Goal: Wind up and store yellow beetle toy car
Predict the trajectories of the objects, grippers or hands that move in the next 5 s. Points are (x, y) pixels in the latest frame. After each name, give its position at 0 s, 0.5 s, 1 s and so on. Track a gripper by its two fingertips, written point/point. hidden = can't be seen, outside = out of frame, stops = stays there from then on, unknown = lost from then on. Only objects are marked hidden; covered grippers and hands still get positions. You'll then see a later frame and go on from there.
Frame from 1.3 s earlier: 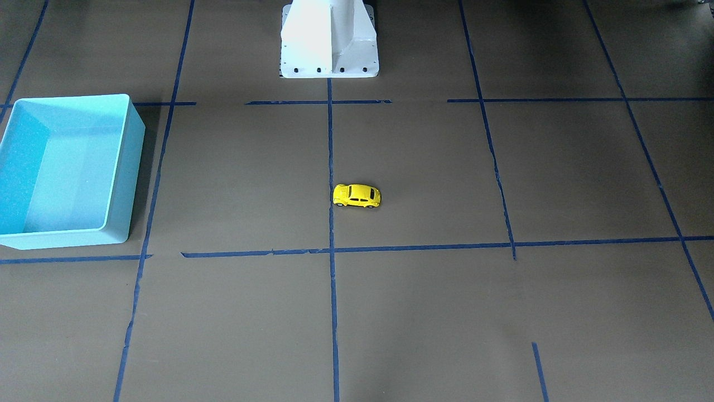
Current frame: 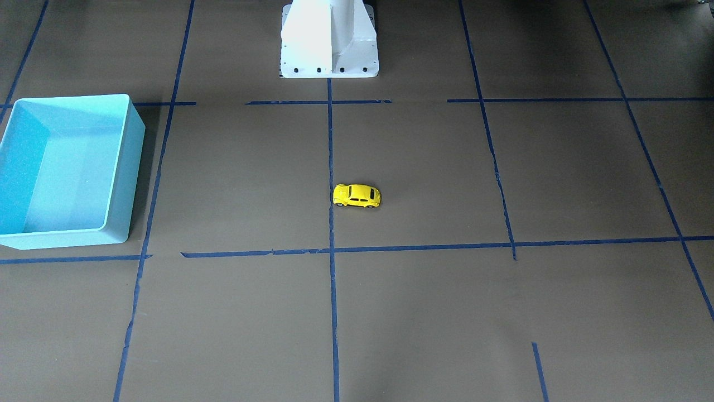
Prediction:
robot's left gripper: outside outside outside/(689, 170) (670, 194)/(627, 160) (562, 187)/(545, 147) (489, 181)/(485, 142) (427, 195)/(428, 156) (383, 203)/(385, 166) (368, 209)/(370, 174) (363, 214)/(366, 179) (358, 210)/(361, 176)

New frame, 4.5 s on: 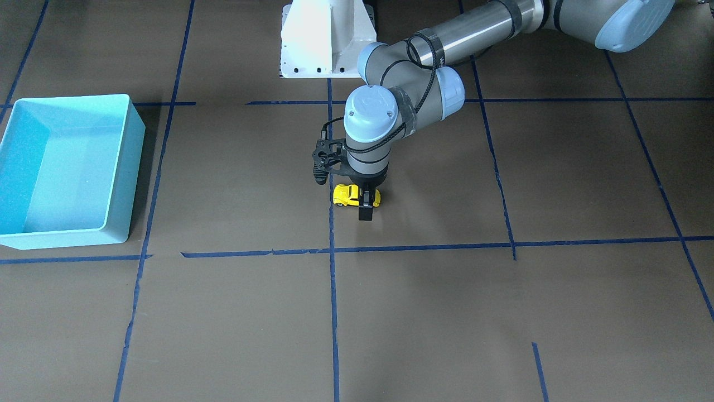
yellow beetle toy car: (357, 195) (357, 195) (357, 195) (356, 194) (355, 193) (354, 193) (353, 192) (353, 191) (356, 189) (372, 187) (394, 185)
robot's left gripper: (363, 214)/(366, 179) (358, 210)/(361, 176) (355, 207)/(357, 175) (356, 208)/(357, 183) (354, 203)/(355, 187) (355, 201)/(356, 185) (354, 201)/(354, 184) (352, 200)/(353, 184) (355, 198)/(355, 182) (362, 196)/(363, 180) (387, 195)/(387, 179)

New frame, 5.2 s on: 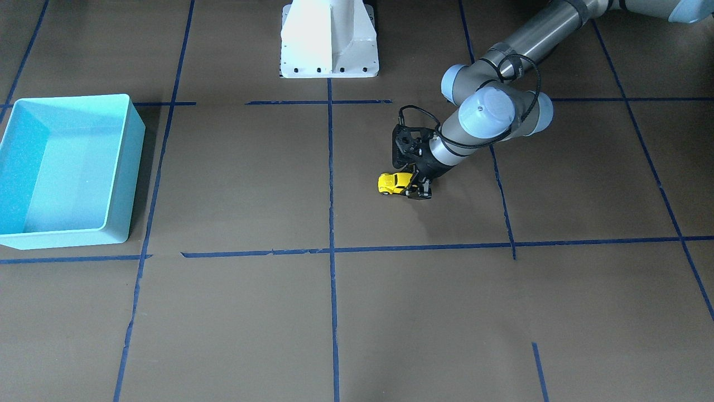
yellow beetle toy car: (402, 184) (312, 181) (223, 178) (174, 176) (165, 175) stops
robot's left gripper: (401, 194)/(400, 176) (426, 197)/(425, 163) (439, 203)/(435, 168) (475, 199)/(463, 161) (563, 188)/(535, 153) (666, 186)/(618, 164) outside/(680, 163) outside outside outside outside
robot's right gripper: outside outside outside outside outside outside outside (83, 124)/(37, 156) (161, 114)/(128, 151) (162, 123)/(146, 160) (153, 128)/(145, 163)

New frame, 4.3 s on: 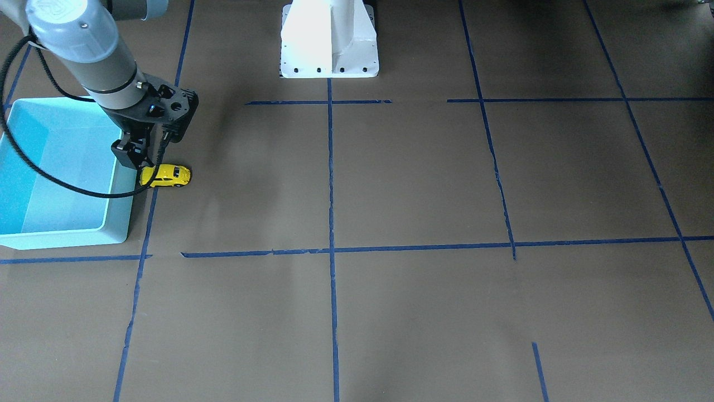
yellow beetle toy car: (165, 175) (165, 175) (165, 175) (165, 175) (165, 175) (165, 175) (165, 175) (165, 175) (164, 165) (148, 147) (108, 148)
robot's right gripper: (163, 119)/(143, 157) (155, 127)/(144, 162) (158, 137)/(153, 171) (158, 148)/(155, 181) (156, 149)/(153, 183) (154, 152)/(151, 185) (154, 155)/(151, 184) (154, 164)/(152, 179) (154, 153)/(151, 169) (139, 123)/(135, 139) (79, 124)/(76, 141)

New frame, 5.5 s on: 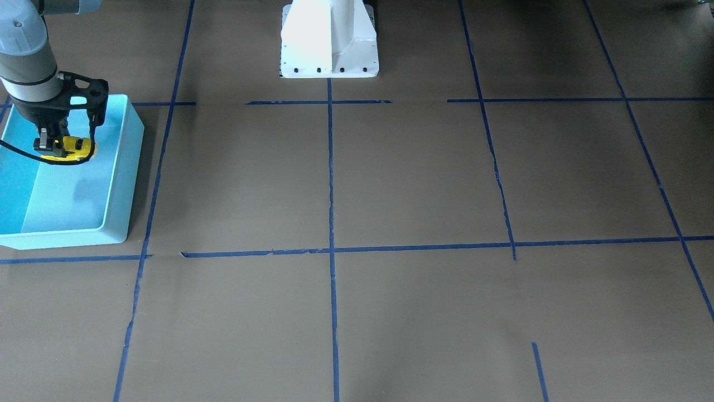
yellow beetle toy car: (68, 148) (69, 159) (70, 170) (79, 175) stops
robot's right gripper: (53, 132)/(50, 148) (50, 148)/(47, 164) (53, 152)/(50, 170) (57, 138)/(49, 174) (13, 132)/outside outside outside outside outside outside outside

